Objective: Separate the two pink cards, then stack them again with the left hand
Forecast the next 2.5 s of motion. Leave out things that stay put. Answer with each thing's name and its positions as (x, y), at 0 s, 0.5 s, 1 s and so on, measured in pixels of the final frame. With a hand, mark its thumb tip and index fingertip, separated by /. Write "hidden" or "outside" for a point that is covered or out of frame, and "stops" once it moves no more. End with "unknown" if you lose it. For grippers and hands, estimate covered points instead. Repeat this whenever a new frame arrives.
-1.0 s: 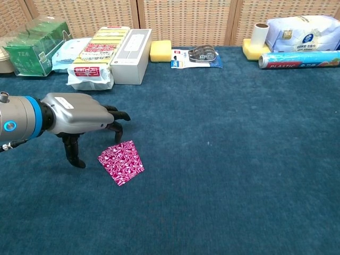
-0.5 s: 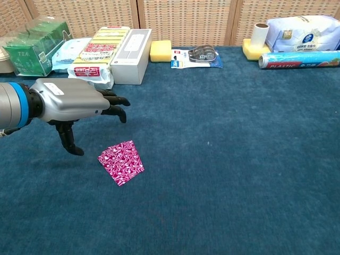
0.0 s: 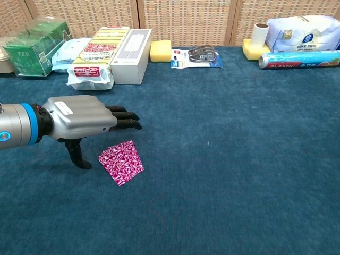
silver five-fingered robot hand: (90, 167)/(141, 128) (97, 168)/(146, 132) (99, 164)/(135, 142) (102, 161)/(129, 145) (99, 160)/(140, 130) (55, 130)/(99, 76)

